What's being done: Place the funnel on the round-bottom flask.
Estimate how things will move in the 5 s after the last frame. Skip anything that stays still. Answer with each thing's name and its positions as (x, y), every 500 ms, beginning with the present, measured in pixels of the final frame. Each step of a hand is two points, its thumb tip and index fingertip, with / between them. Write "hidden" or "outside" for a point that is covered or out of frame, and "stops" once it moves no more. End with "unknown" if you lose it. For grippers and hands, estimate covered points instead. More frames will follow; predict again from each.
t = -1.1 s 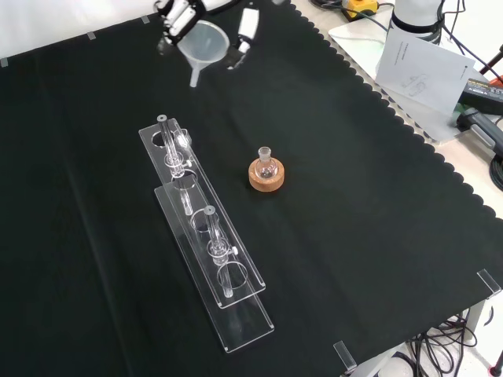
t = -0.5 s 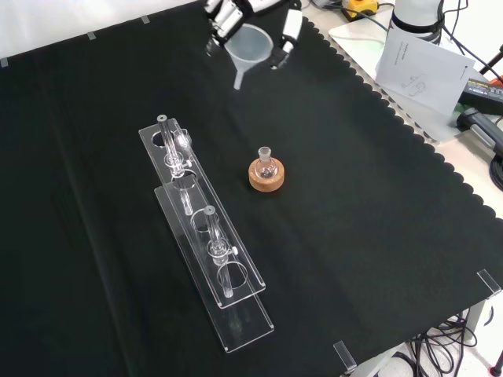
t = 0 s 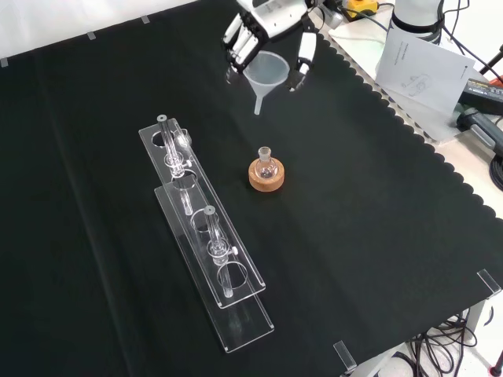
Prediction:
translucent plastic funnel: (265, 78) (271, 102) (270, 117) (267, 120) (266, 123) (267, 129) (268, 136) (266, 137) (268, 137) stops
white five-fingered robot hand: (292, 88)/(231, 79) (297, 111)/(238, 106) (297, 126)/(239, 121) (292, 129)/(236, 125) (291, 131)/(236, 129) (293, 137)/(238, 136) (294, 143)/(239, 142) (292, 144)/(238, 143) (297, 143)/(239, 145) (304, 141)/(241, 147) (311, 137)/(239, 141)

